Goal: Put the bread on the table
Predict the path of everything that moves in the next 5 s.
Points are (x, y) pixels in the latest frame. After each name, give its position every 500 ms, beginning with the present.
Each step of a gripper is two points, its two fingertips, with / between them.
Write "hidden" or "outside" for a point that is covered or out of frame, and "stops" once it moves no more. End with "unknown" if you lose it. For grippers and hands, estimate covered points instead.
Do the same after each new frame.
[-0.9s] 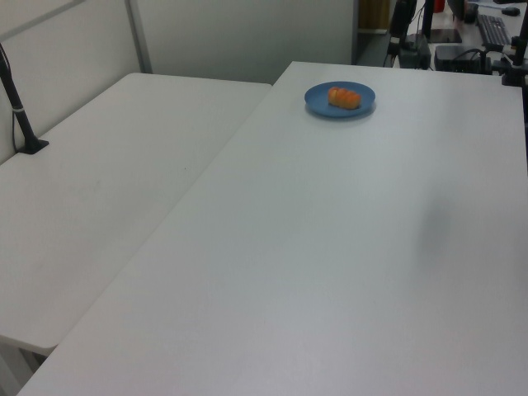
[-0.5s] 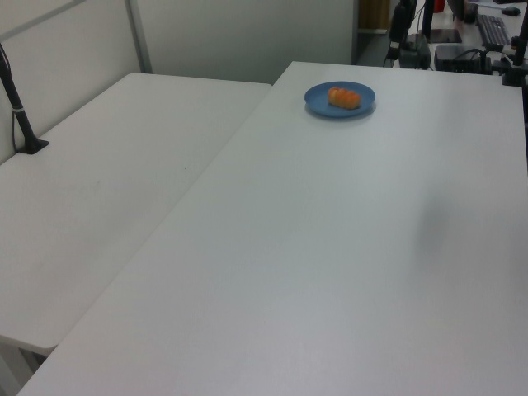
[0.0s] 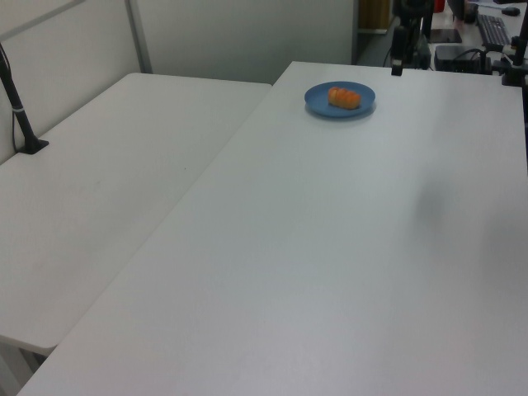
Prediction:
golden bread roll: (344, 98) (344, 98) (344, 98) (344, 98) (344, 98) (344, 98) (344, 98) (342, 99) (341, 96) (341, 72) (345, 64)
gripper: (406, 64)/(396, 76) (400, 74)/(384, 85) (384, 56)/(364, 66) (366, 63)/(347, 74) (354, 77)/(334, 87) (353, 86)/(334, 97) (352, 90)/(333, 101) (347, 97)/(335, 104) (344, 97)/(336, 102) (344, 70)/(335, 75) (347, 62)/(338, 66)

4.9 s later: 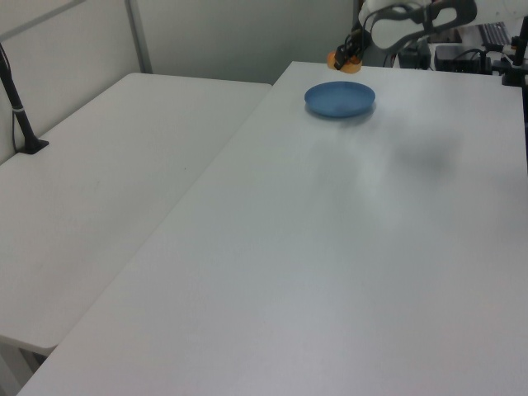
golden bread roll: (344, 63) (350, 69) (376, 88) (406, 136) (442, 212) (436, 274) (409, 312) (404, 330) (402, 342) stops
gripper: (347, 63)/(337, 67) (352, 71)/(343, 76) (374, 87)/(369, 93) (404, 138)/(406, 148) (442, 210)/(450, 224) (433, 270)/(439, 289) (405, 309)/(407, 329) (399, 328)/(401, 349) (398, 320)/(402, 357) (392, 287)/(389, 326) (388, 201)/(381, 233)

